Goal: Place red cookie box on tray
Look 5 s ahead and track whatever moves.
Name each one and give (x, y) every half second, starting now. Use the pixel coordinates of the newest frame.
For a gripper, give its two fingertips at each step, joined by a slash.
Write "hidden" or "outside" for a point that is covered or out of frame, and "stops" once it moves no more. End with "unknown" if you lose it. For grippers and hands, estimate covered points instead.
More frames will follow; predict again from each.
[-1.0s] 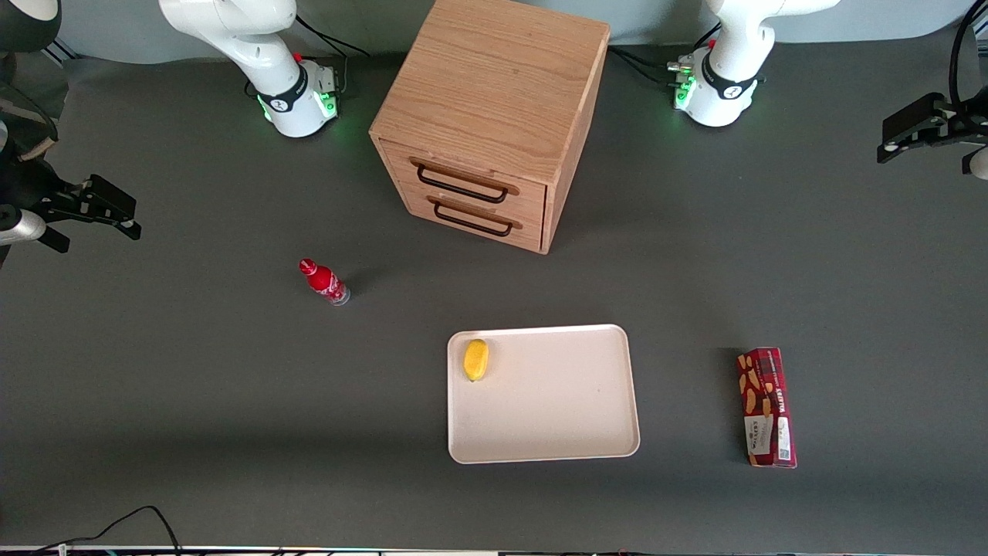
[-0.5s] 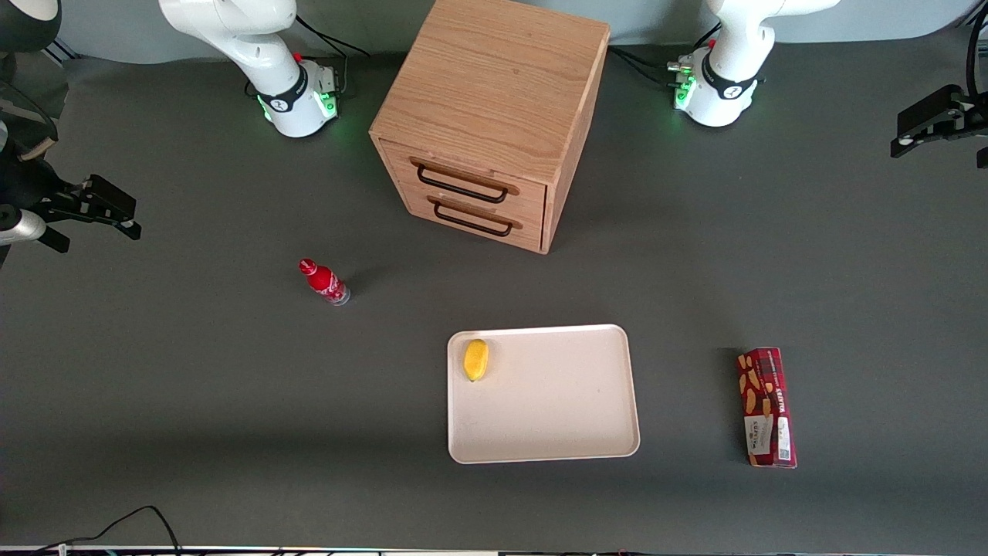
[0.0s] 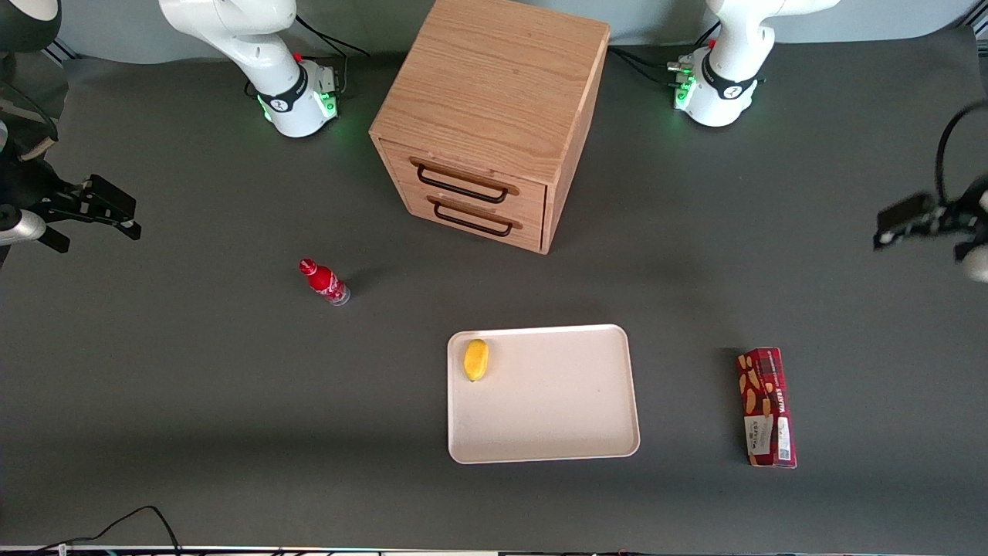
red cookie box: (766, 406) (766, 406) (766, 406) (766, 406) (792, 403) (767, 349) (641, 348) (592, 371) (586, 387) stops
gripper: (879, 239)/(955, 249) (803, 385)/(859, 391) (759, 415)/(807, 420) (761, 419)/(783, 421) (786, 427)/(791, 428) (778, 363)/(784, 363) (626, 355)/(632, 355) (588, 392)/(593, 392) (585, 401)/(590, 401) (581, 407)/(597, 405) (617, 403)/(668, 396)

